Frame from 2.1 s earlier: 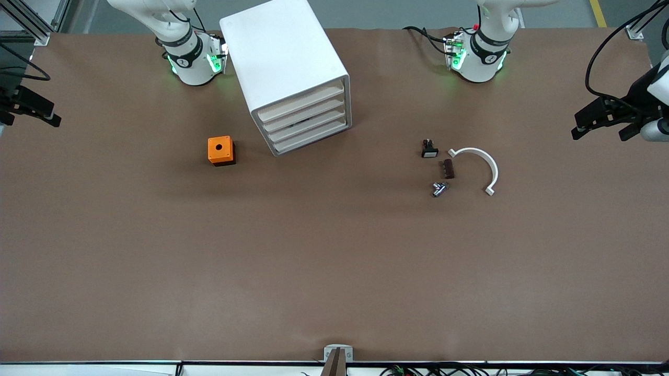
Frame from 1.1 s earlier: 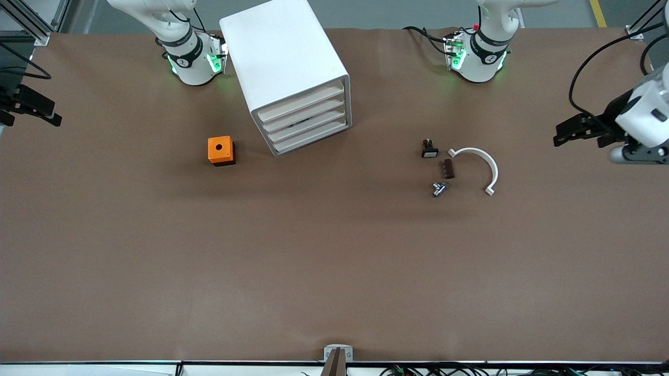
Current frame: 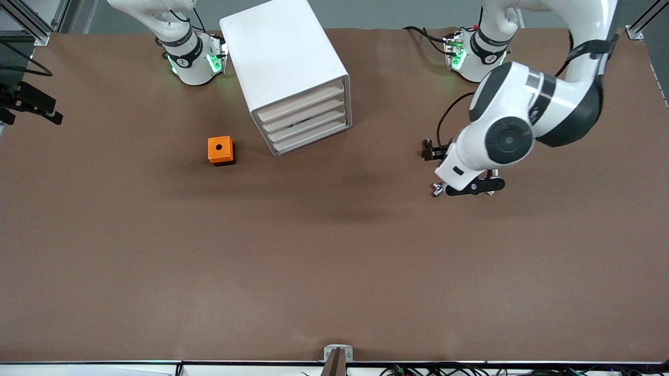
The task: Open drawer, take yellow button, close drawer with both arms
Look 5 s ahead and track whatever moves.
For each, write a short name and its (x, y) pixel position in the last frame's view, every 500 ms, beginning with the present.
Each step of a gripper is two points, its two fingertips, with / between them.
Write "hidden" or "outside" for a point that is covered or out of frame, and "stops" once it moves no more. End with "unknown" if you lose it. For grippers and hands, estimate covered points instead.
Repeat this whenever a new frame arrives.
robot's left gripper: (433, 155)/(468, 150) (414, 161)/(446, 151) (387, 163)/(412, 145) (354, 152)/(372, 127) (333, 139)/(341, 111) (327, 126)/(331, 100) (330, 114)/(331, 98) (333, 103)/(333, 89) (328, 95)/(329, 83) stops

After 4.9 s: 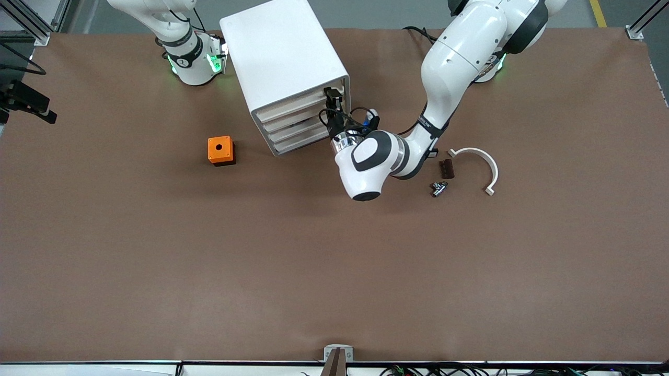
white drawer: (285, 66) (292, 80) (297, 91) (302, 103) stops
yellow push button with dark body: hidden (304, 100) (309, 111) (316, 122) (320, 126) stops
robot's left gripper: (326, 90)/(326, 87) (330, 103)/(330, 100) (335, 118)/(336, 114) (341, 129)/(341, 125) (345, 134)/(346, 130) (345, 143)/(348, 130) (345, 158)/(357, 136) (353, 173)/(372, 148) (362, 191)/(384, 169) (385, 207)/(410, 192) (386, 216)/(414, 201)
robot's right gripper: (9, 119)/(53, 119) (39, 147)/(79, 147) (56, 163)/(94, 164) (59, 163)/(96, 166) (88, 159)/(123, 170) (166, 140)/(197, 160) (220, 130)/(247, 153) (277, 117)/(301, 140) (303, 117)/(324, 139) (311, 114)/(331, 136) (313, 118)/(327, 135)

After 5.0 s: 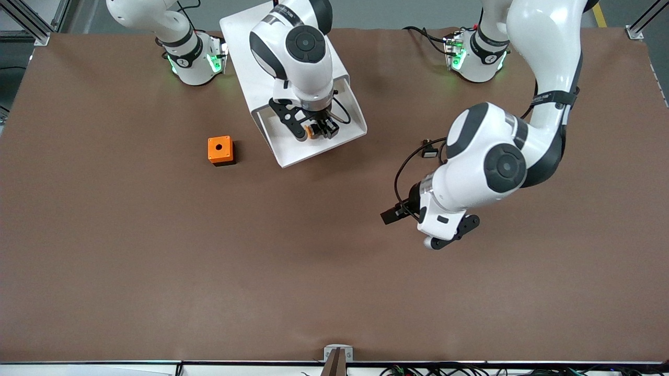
white drawer: (305, 108) (305, 108) (305, 108) (305, 108) (305, 108) (304, 106) (299, 95) (292, 81) (287, 71) (285, 66) (284, 65)
yellow push button with dark body: (320, 126) (319, 127) (287, 141) (200, 181) (137, 210) (108, 226) (110, 230) (117, 230) stops
robot's left gripper: (386, 216)/(414, 201) (374, 219)/(402, 203) (370, 213)/(398, 198) (371, 207)/(399, 192) (343, 186)/(370, 171) (324, 165)/(352, 152) (310, 145)/(338, 134) (304, 128)/(331, 116) (297, 118)/(324, 106) stops
robot's right gripper: (313, 118)/(327, 134) (316, 123)/(324, 132) (285, 137)/(294, 146) (199, 177)/(212, 183) (133, 209)/(145, 211) (102, 224)/(114, 224) (109, 229)/(120, 228) (114, 228)/(125, 228) (112, 228)/(128, 227) (105, 228)/(133, 227) (95, 222)/(123, 221)

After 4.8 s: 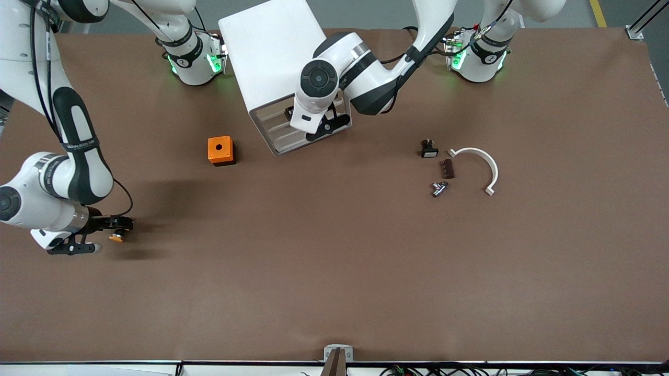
robot's left gripper: (296, 114)/(322, 101) (304, 129)/(332, 119) (354, 152)/(386, 153) (443, 159)/(477, 166) (516, 168)/(553, 178) (532, 161)/(572, 168) (537, 154)/(579, 161) (540, 150)/(582, 156) (551, 141)/(595, 144) (579, 139)/(626, 140) (578, 141)/(625, 142)
robot's right gripper: (102, 228)/(129, 227) (79, 211)/(109, 210) (74, 191)/(109, 191) (54, 178)/(92, 179) (35, 173)/(75, 175) (40, 142)/(81, 146) (10, 109)/(52, 115) (12, 110)/(54, 112) (21, 111)/(64, 112) stops

